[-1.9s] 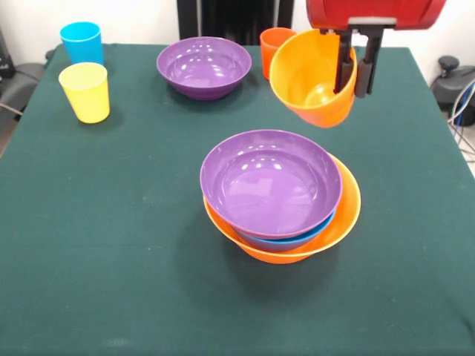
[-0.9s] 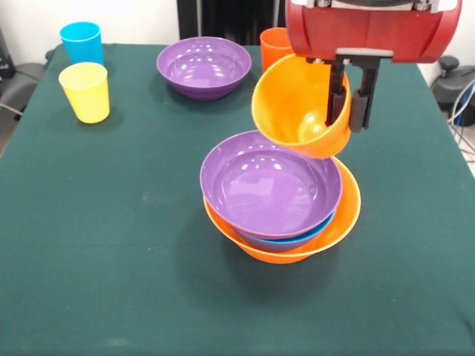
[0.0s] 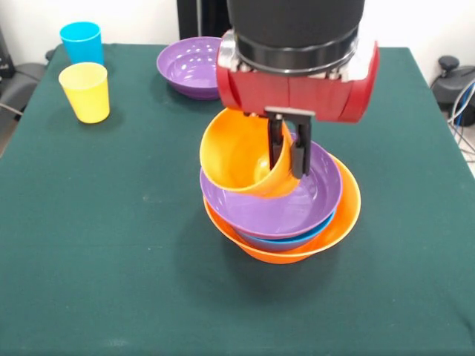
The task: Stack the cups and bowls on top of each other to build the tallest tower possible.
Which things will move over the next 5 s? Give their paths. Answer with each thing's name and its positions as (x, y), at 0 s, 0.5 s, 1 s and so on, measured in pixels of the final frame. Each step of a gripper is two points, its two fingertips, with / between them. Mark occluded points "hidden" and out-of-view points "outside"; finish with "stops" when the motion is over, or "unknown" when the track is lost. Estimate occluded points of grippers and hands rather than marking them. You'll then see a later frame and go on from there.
light orange cup: (250, 152) (249, 163) (262, 167) (262, 169) (259, 172) (258, 176) (256, 181) (248, 190) (246, 200) (250, 217) (262, 212)
gripper: (296, 173)/(296, 173) (291, 185)/(291, 185) (306, 188)/(306, 188) (306, 191)/(306, 191) (304, 194)/(304, 194) (303, 198)/(303, 198) (300, 203)/(300, 203) (289, 213)/(289, 213) (287, 222)/(287, 222) (287, 238)/(287, 238) (303, 237)/(303, 237)

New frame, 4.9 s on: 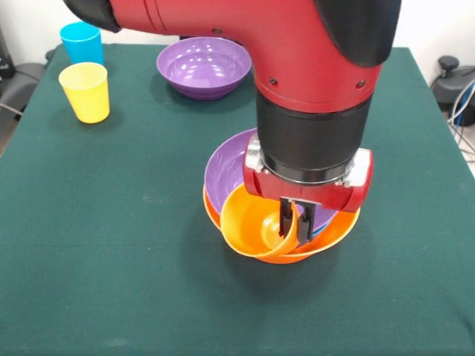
light orange cup: (260, 220) (269, 180) (275, 109) (293, 61) (289, 81) (277, 120) (271, 136) (268, 131) (266, 132) (266, 133) (263, 138)
gripper: (299, 240)/(299, 240) (313, 205)/(313, 205) (320, 120)/(320, 120) (342, 73)/(342, 73) (332, 97)/(332, 97) (316, 138)/(316, 138) (306, 158)/(306, 158) (305, 149)/(305, 149) (304, 152)/(304, 152) (306, 154)/(306, 154) (302, 159)/(302, 159)

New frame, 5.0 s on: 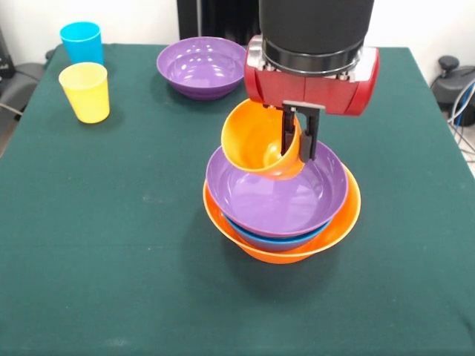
light orange cup: (263, 138) (255, 159) (253, 166) (249, 168) (246, 178) (259, 199) (277, 204) (285, 204) (284, 202) (282, 203) (281, 211)
purple bowl: (278, 183) (278, 183) (278, 183) (278, 183) (278, 183) (276, 183) (281, 183) (284, 184) (284, 184) (284, 185) (286, 188)
gripper: (302, 159)/(302, 159) (292, 180)/(292, 180) (289, 186)/(289, 186) (283, 188)/(283, 188) (277, 197)/(277, 197) (290, 219)/(290, 219) (310, 224)/(310, 224) (319, 224)/(319, 224) (318, 222)/(318, 222) (317, 217)/(317, 217) (315, 232)/(315, 232)

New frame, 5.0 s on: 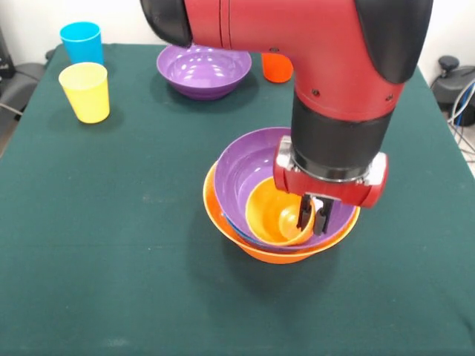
light orange cup: (281, 211) (282, 227) (283, 236) (283, 204) (285, 153) (283, 122) (279, 133) (255, 154) (233, 162) (240, 162) (255, 162)
purple bowl: (286, 188) (291, 199) (293, 206) (284, 193) stops
gripper: (315, 233)/(315, 233) (316, 249)/(316, 249) (317, 259)/(317, 259) (319, 232)/(319, 232) (322, 173)/(322, 173) (322, 142)/(322, 142) (314, 157)/(314, 157) (287, 175)/(287, 175) (263, 181)/(263, 181) (269, 181)/(269, 181) (287, 181)/(287, 181)

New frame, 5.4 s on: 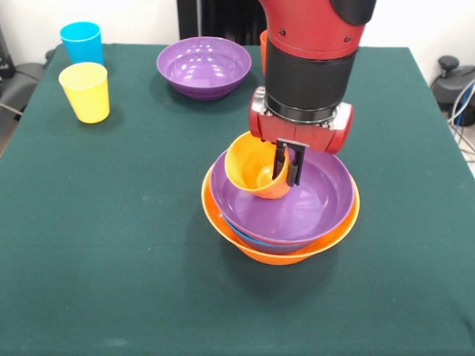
light orange cup: (258, 165) (257, 172) (257, 173) (257, 175) (257, 170) (269, 171) (262, 173) (260, 178) stops
gripper: (289, 185)/(289, 185) (288, 194)/(288, 194) (287, 195)/(287, 195) (287, 197)/(287, 197) (307, 205)/(274, 196) (309, 210)/(277, 202) (309, 210)/(277, 202) (315, 191)/(280, 183) (325, 150)/(286, 142) (329, 135)/(287, 126) (319, 133)/(278, 124)

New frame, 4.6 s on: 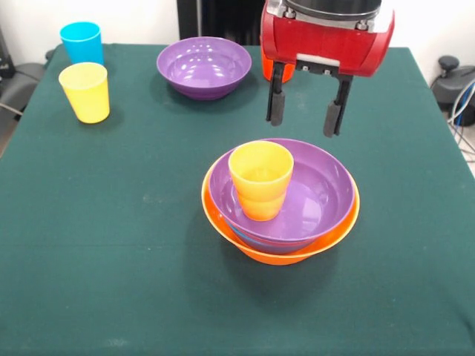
gripper: (328, 134)/(287, 125) (317, 133)/(276, 124) (303, 133)/(263, 124) (303, 134)/(262, 124) (305, 135)/(265, 126) (305, 135)/(265, 126) (304, 135)/(265, 126) (302, 141)/(264, 131) (300, 146)/(262, 137) (304, 147)/(266, 138) (319, 146)/(281, 138)

